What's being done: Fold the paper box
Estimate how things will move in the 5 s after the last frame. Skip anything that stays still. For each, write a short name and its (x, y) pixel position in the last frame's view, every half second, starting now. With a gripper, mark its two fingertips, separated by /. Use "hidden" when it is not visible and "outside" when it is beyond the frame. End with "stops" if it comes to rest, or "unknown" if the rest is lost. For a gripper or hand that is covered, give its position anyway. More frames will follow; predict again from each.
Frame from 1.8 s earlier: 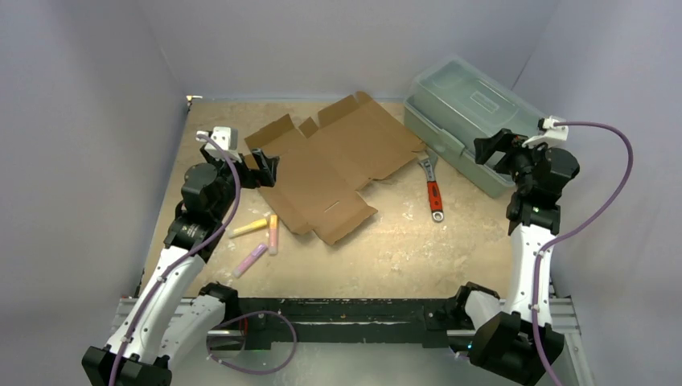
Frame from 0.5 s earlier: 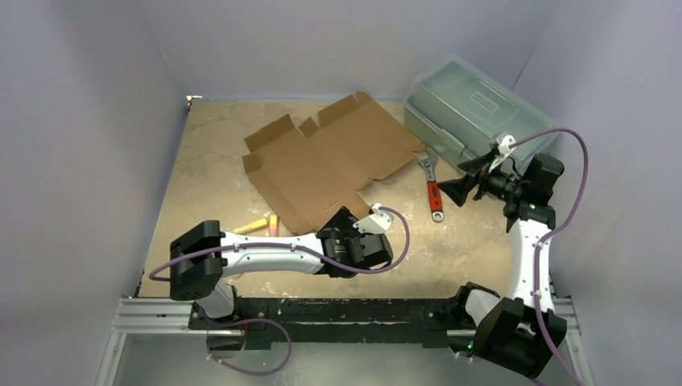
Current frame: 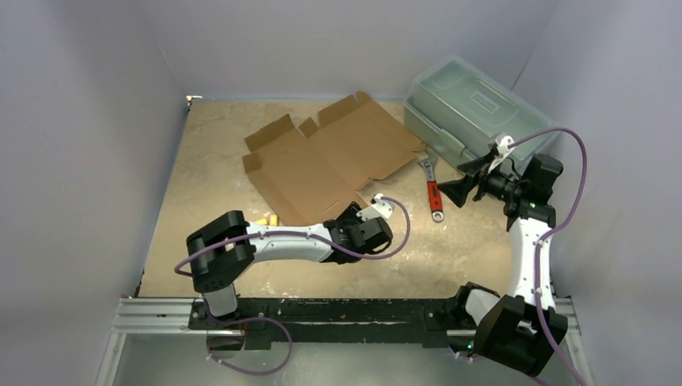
brown cardboard box: (330, 165) (330, 163) (328, 158) (326, 153) (334, 159) (336, 163) (339, 166) (339, 167) (353, 152) (389, 159) (396, 172)
robot's left gripper: (342, 219)/(353, 229) (347, 220)/(353, 225) (345, 202)/(346, 202) (340, 193)/(340, 194) (339, 207)/(339, 208) (338, 212)/(339, 213) (344, 217)/(345, 217) (339, 224)/(339, 225) (338, 222)/(338, 222) (348, 212)/(362, 224) (287, 153)/(312, 157)
robot's right gripper: (438, 184)/(457, 166) (438, 184)/(456, 168) (438, 184)/(456, 169) (418, 182)/(433, 180) (404, 164)/(417, 172) (407, 163)/(423, 175) (406, 166)/(421, 180) (405, 167)/(409, 172) (412, 158)/(412, 159) (444, 145)/(445, 145) (450, 156)/(451, 156)

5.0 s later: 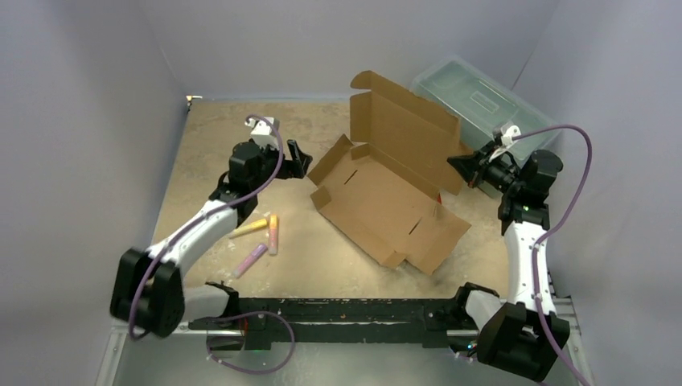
robot's left gripper: (287, 155)/(311, 158) (312, 152)/(324, 157) (318, 168)/(319, 168) (310, 173)/(312, 174) (303, 158)/(308, 159) (322, 166)/(322, 166) (337, 170)/(337, 170) (356, 159)/(356, 159) (334, 167)/(336, 168) (300, 232)/(302, 232) (311, 226)/(311, 226)
robot's right gripper: (449, 157)/(450, 156) (445, 158)/(446, 158) (446, 155)/(447, 155) (452, 139)/(453, 138) (452, 145)/(452, 144) stops

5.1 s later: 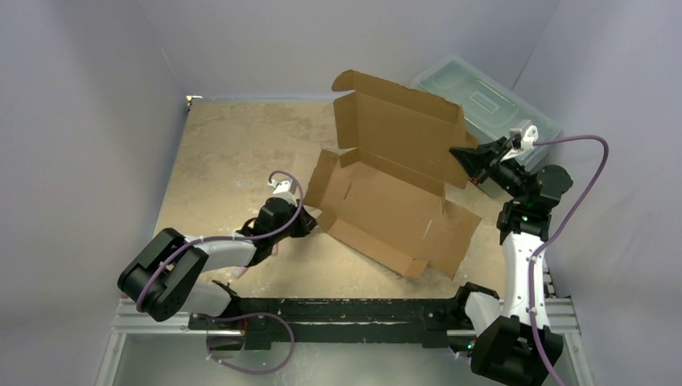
brown cardboard box: (396, 174) (397, 176) (397, 178) (396, 181) (394, 186) (392, 182) (388, 188) (382, 200) (380, 188) (374, 200) (375, 209)
robot's left gripper: (316, 221)/(317, 221) (334, 228)/(335, 228) (324, 208)/(330, 209) (291, 193)/(311, 192) (307, 202)/(315, 201) (315, 189)/(315, 189) (307, 198)/(308, 198) (301, 211)/(301, 211) (298, 202)/(299, 203) stops
robot's right gripper: (453, 146)/(453, 146) (453, 146)/(453, 145) (453, 146)/(453, 145) (453, 147)/(453, 147) (448, 153)/(448, 152) (447, 153)/(448, 153) (444, 160)/(445, 160) (441, 169)/(441, 168) (446, 155)/(448, 151) (437, 164)/(452, 142) (451, 174)/(471, 141)

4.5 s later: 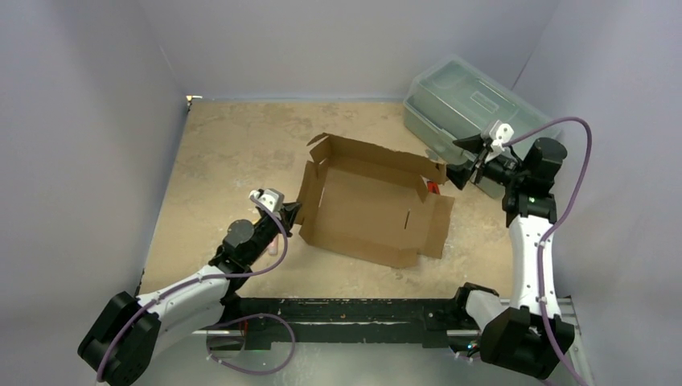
brown cardboard box: (374, 200) (375, 210) (376, 219) (380, 221) (381, 222) (382, 221) (382, 219) (383, 219) (382, 206) (380, 187) (380, 184)
robot's left gripper: (299, 202)/(300, 203) (300, 204)/(300, 204) (304, 199)/(304, 199) (316, 190)/(317, 190) (316, 191)/(316, 190) (312, 190)/(313, 190) (311, 191)/(312, 190) (313, 196)/(313, 195) (309, 180)/(310, 180) (305, 167)/(306, 168) (310, 148)/(311, 148)
robot's right gripper: (438, 163)/(454, 141) (450, 175)/(470, 141) (388, 202)/(391, 164) (373, 226)/(375, 190) (361, 246)/(361, 211) (357, 252)/(353, 217) (369, 216)/(373, 187) (391, 179)/(394, 173) (401, 146)/(402, 145) (411, 143)/(411, 143) (409, 110)/(410, 109)

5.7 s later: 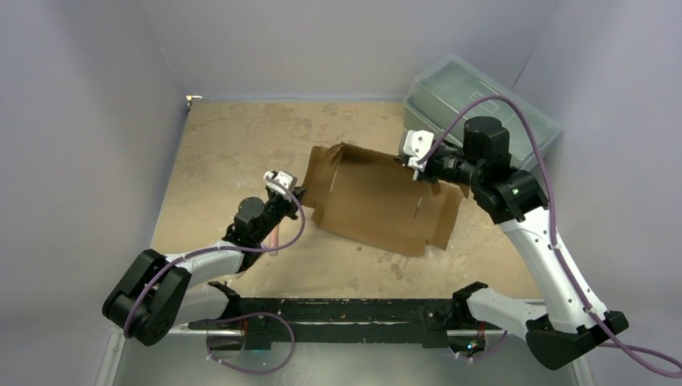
brown cardboard box: (382, 198) (382, 205) (380, 215) (383, 216) (383, 214) (383, 202) (382, 191) (382, 177) (380, 173) (378, 176) (378, 178)
robot's left gripper: (304, 186)/(305, 187) (304, 200)/(305, 200) (297, 183)/(314, 190) (299, 187)/(318, 191) (309, 192)/(310, 192) (320, 147)/(321, 147) (312, 170)/(313, 171) (308, 174)/(309, 174) (305, 169)/(306, 170) stops
robot's right gripper: (396, 157)/(396, 156) (396, 163)/(396, 162) (399, 158)/(399, 157) (402, 155)/(403, 155) (403, 154)/(403, 153) (405, 97)/(406, 97) (392, 135)/(392, 134) (391, 128)/(391, 127) (386, 124)/(386, 123) (380, 137)/(380, 137) (387, 138)/(387, 137)

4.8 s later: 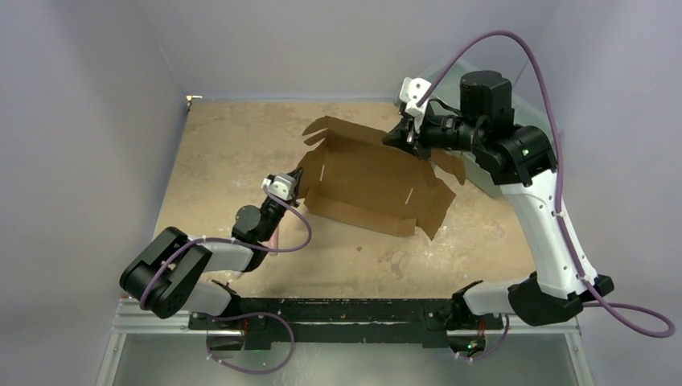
brown cardboard box: (377, 177) (378, 179) (378, 174) (379, 180) (385, 183) (385, 188) (381, 194) (378, 207) (373, 227) (364, 219) (361, 177)
robot's left gripper: (302, 167)/(303, 167) (300, 169)/(301, 170) (302, 174)/(303, 175) (304, 165)/(305, 166) (315, 159)/(316, 160) (312, 171)/(313, 171) (312, 179)/(314, 181) (306, 182)/(316, 188) (297, 190)/(314, 195) (291, 185)/(308, 185) (256, 153)/(277, 149)
robot's right gripper: (384, 138)/(384, 137) (394, 138)/(395, 134) (400, 134)/(402, 130) (403, 148)/(403, 147) (394, 158)/(394, 157) (389, 175)/(389, 174) (383, 191)/(383, 191) (386, 192)/(386, 191) (386, 194)/(386, 193) (390, 161)/(390, 161) (406, 107)/(406, 106)

